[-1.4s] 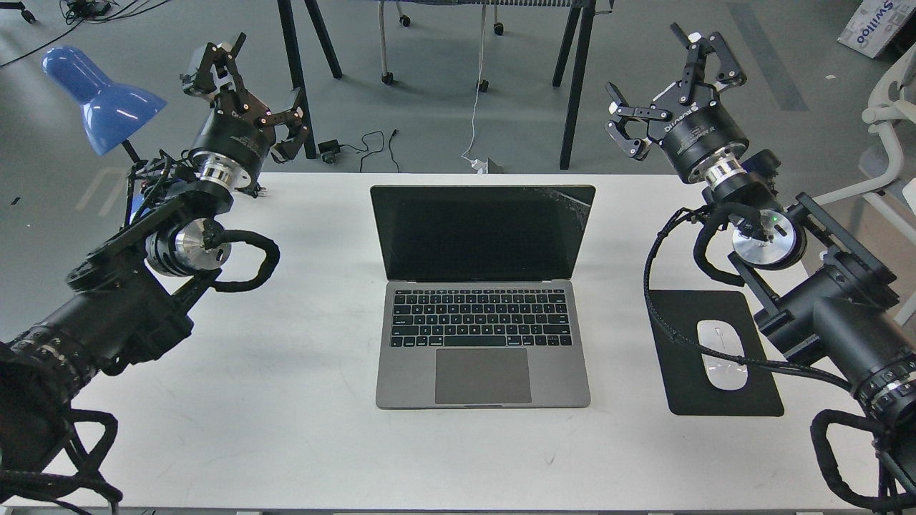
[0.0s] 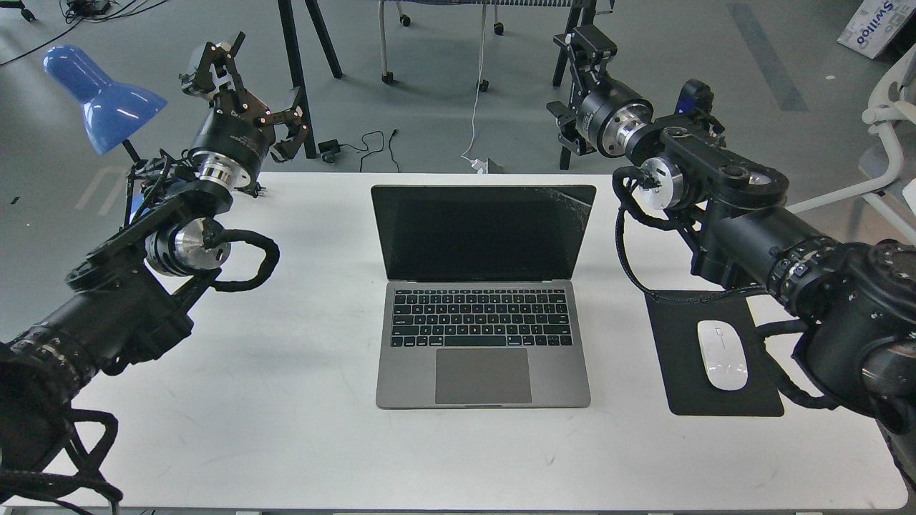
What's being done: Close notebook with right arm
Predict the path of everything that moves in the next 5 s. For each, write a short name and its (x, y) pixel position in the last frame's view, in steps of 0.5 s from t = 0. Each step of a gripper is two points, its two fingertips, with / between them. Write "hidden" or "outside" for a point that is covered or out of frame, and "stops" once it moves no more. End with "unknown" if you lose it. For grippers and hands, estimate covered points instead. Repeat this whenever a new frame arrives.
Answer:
grey laptop: (482, 296) (482, 297) (482, 299) (484, 323) (484, 338) stops
robot's right gripper: (562, 39)/(554, 101) (535, 74)/(541, 131) (505, 93)/(515, 150) (471, 160)/(488, 213) (463, 221)/(486, 271) (479, 295)/(511, 334) (484, 316)/(520, 349) (481, 306)/(515, 341) (559, 71)/(551, 134) outside/(595, 32) (666, 4)/(602, 59)

